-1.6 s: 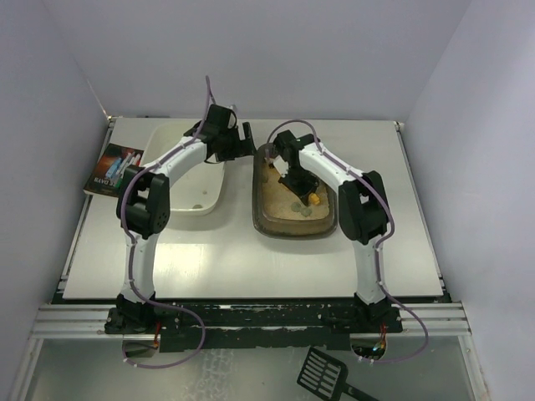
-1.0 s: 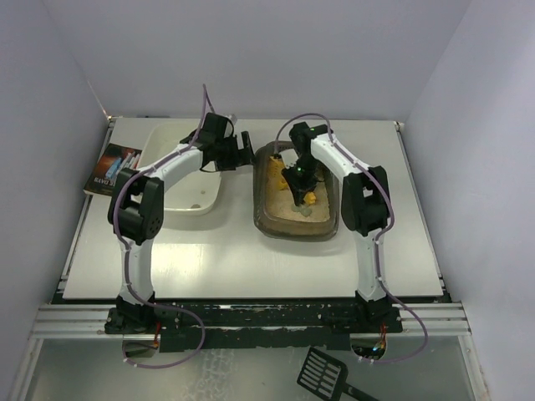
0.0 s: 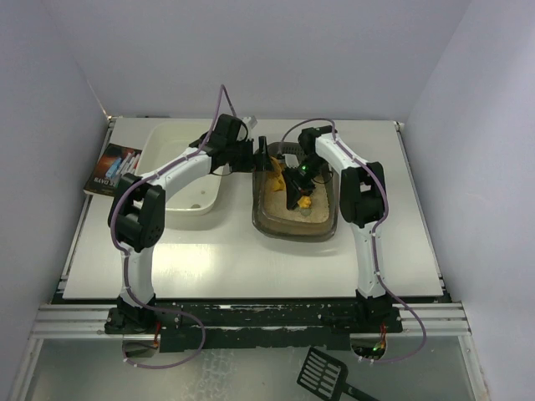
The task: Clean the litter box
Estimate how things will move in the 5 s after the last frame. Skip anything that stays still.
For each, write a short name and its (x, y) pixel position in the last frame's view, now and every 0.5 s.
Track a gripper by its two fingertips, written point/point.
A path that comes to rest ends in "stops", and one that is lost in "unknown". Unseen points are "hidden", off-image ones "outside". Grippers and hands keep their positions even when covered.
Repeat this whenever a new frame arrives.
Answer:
grey-green litter clump: hidden hidden hidden hidden (262, 180) (261, 180) (260, 183) (260, 182) (264, 178) (270, 178) (274, 177)
left gripper: (273, 169)/(265, 154) (270, 174)/(270, 159) (268, 178)/(273, 164) (263, 176)/(268, 166) (255, 175)/(261, 171) (251, 175)/(256, 173) stops

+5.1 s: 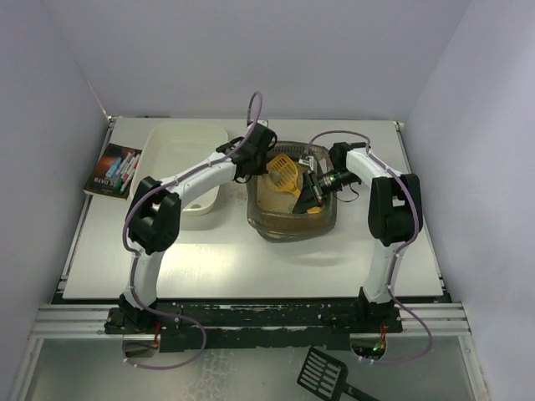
yellow slotted litter scoop: (291, 181) (296, 183) (301, 182) (302, 177) (300, 173) stops
grey-green litter clump: (275, 176) (282, 178) (287, 175) (289, 169) (287, 165) (285, 164) stops
left gripper: (252, 175)/(257, 174) (252, 176)/(257, 175) (252, 180)/(257, 179) (251, 180)/(256, 179) (249, 180)/(255, 179) (248, 183)/(253, 181) stops

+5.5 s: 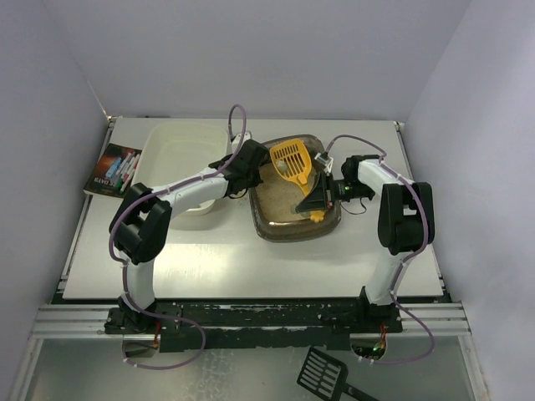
yellow slotted litter scoop: (298, 171) (293, 177) (290, 180) (286, 181) (287, 171) (287, 166) (288, 167) (289, 167) (288, 164) (298, 163) (315, 164)
grey-green litter clump: (281, 165) (277, 171) (274, 174) (270, 175) (269, 166) (269, 161) (270, 161) (271, 161) (271, 158) (282, 157) (301, 159)
left gripper: (249, 186)/(254, 185) (247, 186)/(252, 184) (246, 186)/(251, 184) (245, 186)/(250, 185) (244, 186)/(249, 184) (245, 184)/(250, 182) (243, 183)/(251, 180) (241, 181)/(252, 178) (225, 163)/(243, 161) (209, 155)/(217, 145) (192, 157)/(180, 131)
right gripper: (296, 210)/(309, 200) (292, 214)/(306, 205) (289, 216)/(302, 206) (286, 216)/(299, 206) (285, 207)/(299, 198) (284, 203)/(298, 195) (285, 205)/(300, 196) (287, 206)/(302, 198) (287, 204)/(302, 195) (296, 204)/(311, 195) (312, 205)/(327, 198)

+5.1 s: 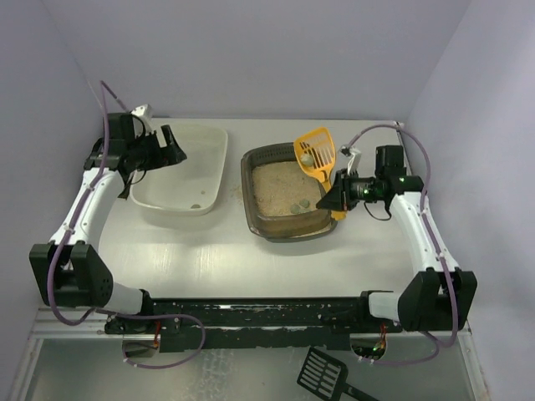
yellow slotted litter scoop: (320, 165) (309, 173) (300, 175) (295, 177) (295, 178) (305, 165) (302, 183) (298, 173) (273, 154) (234, 148) (191, 178)
grey-green litter clump: (307, 160) (295, 169) (285, 172) (280, 174) (281, 175) (294, 163) (290, 178) (285, 166) (264, 157) (223, 152) (180, 183)
left gripper: (186, 157)/(169, 127) (187, 154)/(162, 126) (183, 154)/(156, 128) (180, 155)/(153, 129) (179, 154)/(154, 127) (177, 154)/(155, 125) (176, 154)/(155, 124) (176, 154)/(155, 124) (173, 154)/(155, 124) (158, 144)/(139, 114) (149, 144)/(128, 114)
right gripper: (317, 206)/(331, 199) (308, 211)/(322, 204) (299, 213)/(313, 205) (295, 215)/(309, 205) (296, 216)/(310, 206) (306, 204)/(320, 196) (300, 215)/(314, 208) (295, 207)/(310, 199) (279, 193)/(294, 182) (245, 183)/(258, 173) (211, 207)/(220, 196)

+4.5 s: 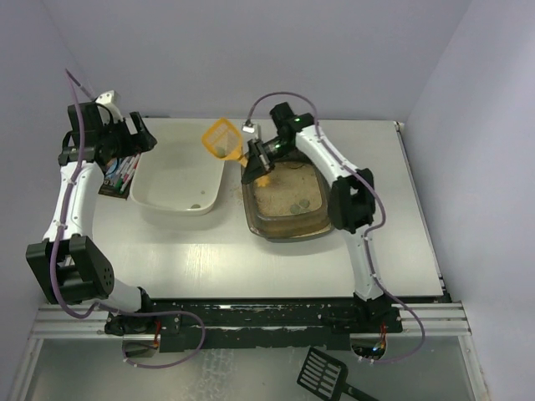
yellow slotted litter scoop: (232, 148) (188, 180) (206, 161) (193, 164) (209, 127) (283, 131) (347, 149) (369, 157) stops
translucent brown litter box rim: (287, 189) (287, 189) (287, 189) (287, 189) (287, 189) (287, 189) (287, 189) (287, 189) (293, 191) (298, 200) (301, 205)
grey-green litter clump: (220, 151) (177, 185) hidden (181, 199) (181, 199) (181, 199) (181, 199) hidden hidden hidden hidden
left gripper: (156, 143)/(138, 113) (148, 144)/(127, 114) (143, 147)/(121, 118) (141, 149)/(120, 119) (147, 145)/(121, 115) (214, 155)/(199, 122) (263, 183)/(257, 157) (265, 195)/(262, 175) (255, 202)/(259, 197) (258, 205)/(264, 203) (260, 208)/(266, 206)
right gripper: (242, 182)/(255, 172) (208, 209)/(217, 198) (228, 191)/(235, 182) (207, 189)/(215, 182) (234, 162)/(241, 155) (298, 165)/(308, 157) (350, 189)/(364, 185) (361, 196)/(376, 193) stops

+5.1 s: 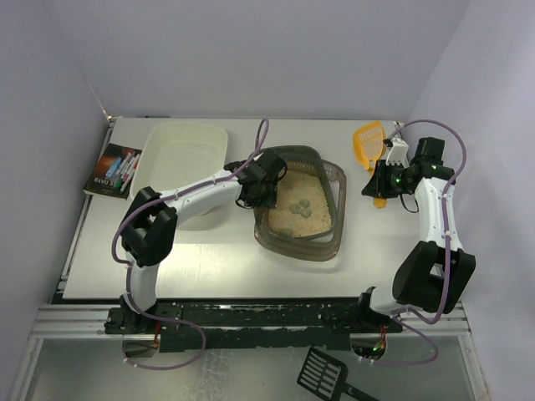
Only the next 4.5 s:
translucent brown litter box rim: (301, 206) (300, 206) (295, 195) (295, 193) (294, 195) (295, 195) (296, 197) (301, 201) (296, 198) (292, 184)
left gripper: (260, 208)/(266, 206) (257, 204)/(263, 203) (252, 198)/(258, 197) (254, 201)/(260, 200) (255, 191)/(261, 190) (256, 194)/(262, 193) (258, 197)/(264, 196) (258, 200)/(264, 199) (254, 196)/(260, 195) (250, 190)/(255, 189)

